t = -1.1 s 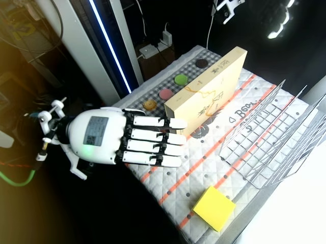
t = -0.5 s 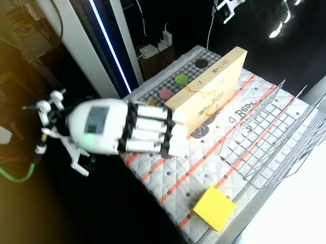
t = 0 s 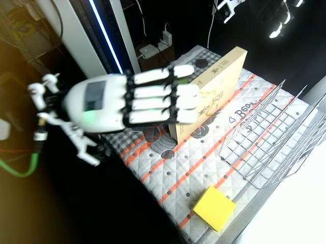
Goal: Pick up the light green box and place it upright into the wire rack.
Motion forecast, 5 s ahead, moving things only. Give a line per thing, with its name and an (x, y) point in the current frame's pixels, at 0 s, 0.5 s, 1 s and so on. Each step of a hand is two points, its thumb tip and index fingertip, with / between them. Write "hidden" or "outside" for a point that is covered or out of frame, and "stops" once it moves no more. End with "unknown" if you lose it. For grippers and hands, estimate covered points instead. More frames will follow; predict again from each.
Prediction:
pale flat cardboard box: (206, 95) (206, 95) (206, 95) (207, 95) (205, 95) (199, 93) (218, 87) (237, 85) (253, 68) (260, 62) (262, 74)
white five-fingered robot hand: (148, 88)/(193, 69) (163, 92)/(209, 76) (179, 95)/(225, 83) (195, 99)/(240, 90) (190, 99)/(220, 101) (187, 93)/(212, 99) (202, 87)/(231, 95) (225, 83)/(255, 93) (240, 65)/(273, 75) (249, 55)/(284, 66) (252, 70)/(285, 81)

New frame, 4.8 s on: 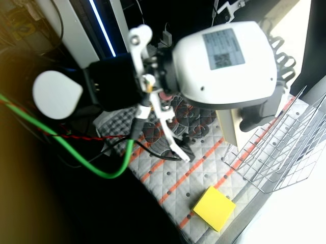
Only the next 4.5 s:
pale flat cardboard box: (262, 66) (262, 87) (264, 86) (264, 85) (265, 84) (265, 83) (263, 92) (262, 101) (262, 112) (262, 120)
white five-fingered robot hand: (252, 60)/(285, 73) (253, 84)/(284, 94) (255, 84)/(285, 93) (256, 82)/(287, 93) (257, 81)/(289, 93) (258, 79)/(290, 93) (251, 89)/(287, 97) (239, 92)/(279, 92) (219, 86)/(265, 75) (202, 82)/(254, 60)

